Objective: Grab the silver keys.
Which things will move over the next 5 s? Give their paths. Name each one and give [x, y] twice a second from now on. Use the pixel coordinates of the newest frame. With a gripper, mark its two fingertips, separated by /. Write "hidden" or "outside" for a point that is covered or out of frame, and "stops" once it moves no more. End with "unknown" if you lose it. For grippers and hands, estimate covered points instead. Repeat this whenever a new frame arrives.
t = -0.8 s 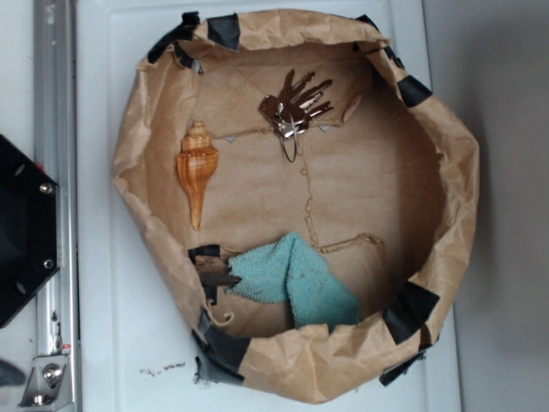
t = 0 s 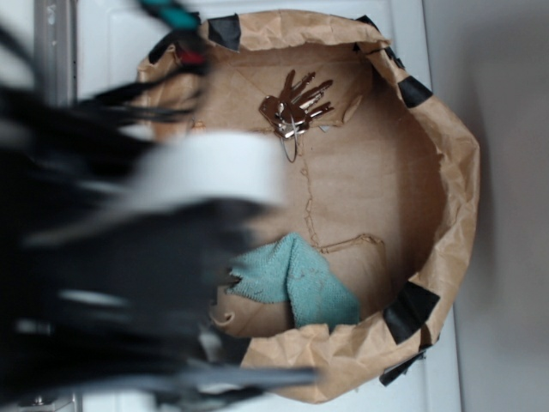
black robot gripper: [146, 232]/[206, 300] [190, 192]/[251, 259] [235, 153]/[295, 218] [257, 134]/[316, 196] [263, 128]/[320, 188] [269, 122]/[325, 179] [274, 118]/[329, 172] [277, 113]/[330, 166] [271, 101]/[317, 147] [274, 100]/[308, 135] [283, 107]/[301, 125]

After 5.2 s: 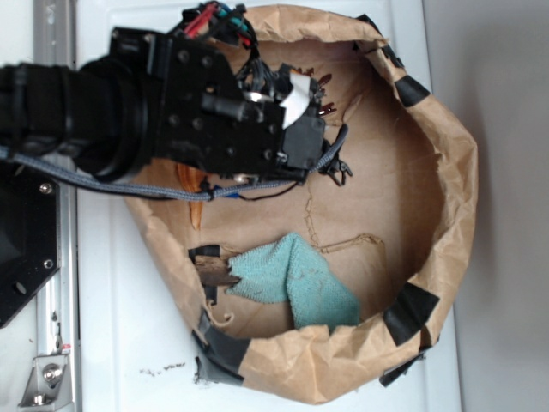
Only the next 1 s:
black robot gripper: [287, 110]/[298, 122] [299, 106]/[311, 118] [293, 107]/[305, 119]

